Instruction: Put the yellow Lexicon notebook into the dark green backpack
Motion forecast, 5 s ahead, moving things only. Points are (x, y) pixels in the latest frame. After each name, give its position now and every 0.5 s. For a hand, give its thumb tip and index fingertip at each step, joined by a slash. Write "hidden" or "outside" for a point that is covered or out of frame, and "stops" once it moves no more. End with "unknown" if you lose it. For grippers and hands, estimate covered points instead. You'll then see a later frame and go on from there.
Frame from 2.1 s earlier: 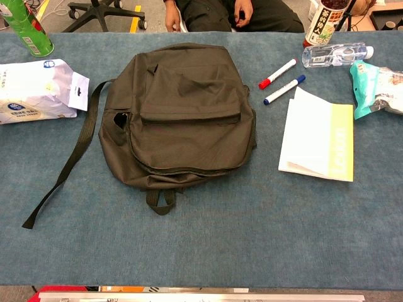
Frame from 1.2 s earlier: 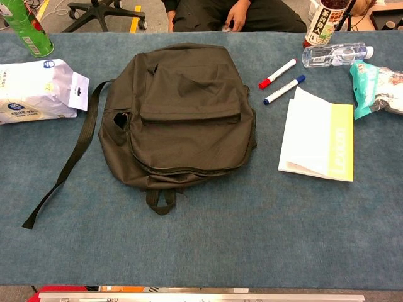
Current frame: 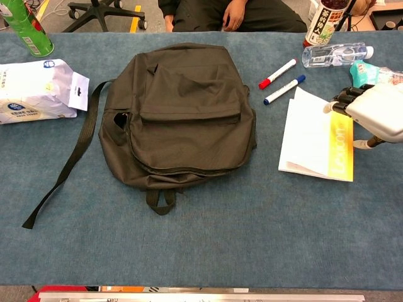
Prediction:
yellow and white Lexicon notebook: (317, 138) (314, 140) (314, 140) (301, 139) (301, 139) (301, 139) (299, 139) (291, 138) (285, 136) (290, 128) (313, 87)
right robot hand: (353, 144)/(325, 111) (349, 150)/(318, 118) (351, 159)/(319, 125) (324, 165)/(290, 134) (349, 147)/(316, 114) (353, 138)/(321, 109) (340, 134)/(312, 110) (328, 122)/(310, 112) (322, 114)/(313, 109) (329, 104)/(322, 101) (358, 68)/(354, 63)
human hand on the left: (173, 28)/(169, 34) (172, 28)/(168, 35) (177, 28)/(173, 35) (177, 28)/(173, 35) (179, 29)/(176, 35) (180, 29)/(176, 35) stops

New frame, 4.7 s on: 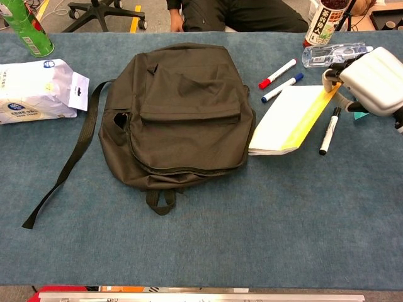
yellow and white Lexicon notebook: (295, 119) (325, 66) (347, 41) (364, 22) (367, 26) (368, 24) (370, 20) (370, 20) (358, 45) (325, 95) (259, 138)
left robot hand: outside outside outside (93, 170)/(134, 136) (117, 166)/(157, 139) (130, 166)/(165, 141) (149, 162)/(174, 143) (156, 152)/(161, 146) (160, 128)/(158, 120) (154, 102)/(150, 82) (156, 90)/(150, 66)
right robot hand: (333, 93)/(329, 91) (374, 52)/(372, 45) outside outside outside outside outside outside outside (398, 94)/(387, 74) (343, 106)/(334, 92)

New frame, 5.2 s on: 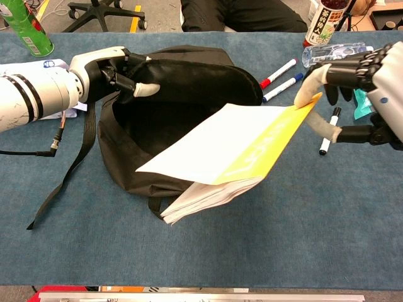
yellow and white Lexicon notebook: (227, 154) (183, 159) (171, 145) (190, 140) (191, 148) (191, 142) (192, 134) (180, 138) (179, 130) (177, 131) (183, 131)
dark green backpack: (176, 120) (175, 120) (174, 118) (173, 120) (172, 122) stops
left robot hand: (159, 87)/(152, 63) (153, 81)/(146, 59) (143, 77)/(135, 53) (137, 82)/(130, 57) (137, 83)/(130, 57) (136, 84)/(129, 58) (137, 85)/(131, 59) (137, 85)/(132, 60) (136, 87)/(133, 62) (135, 91)/(133, 67) (133, 90)/(133, 68)
right robot hand: (307, 114)/(298, 104) (237, 124)/(234, 119) (217, 118)/(213, 114) (230, 121)/(222, 113) (225, 133)/(217, 126) (220, 128)/(212, 121) (221, 122)/(213, 114) (210, 129)/(202, 121) (209, 119)/(201, 111) (205, 123)/(198, 116) (214, 123)/(203, 110)

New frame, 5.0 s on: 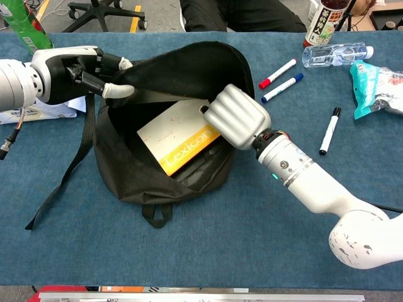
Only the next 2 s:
left robot hand: (133, 90)/(133, 68) (130, 91)/(130, 70) (127, 111)/(142, 96) (99, 119)/(122, 95) (53, 99)/(74, 70)
right robot hand: (214, 123)/(203, 110) (225, 131)/(203, 113) (273, 153)/(267, 137) (334, 130)/(336, 112) outside

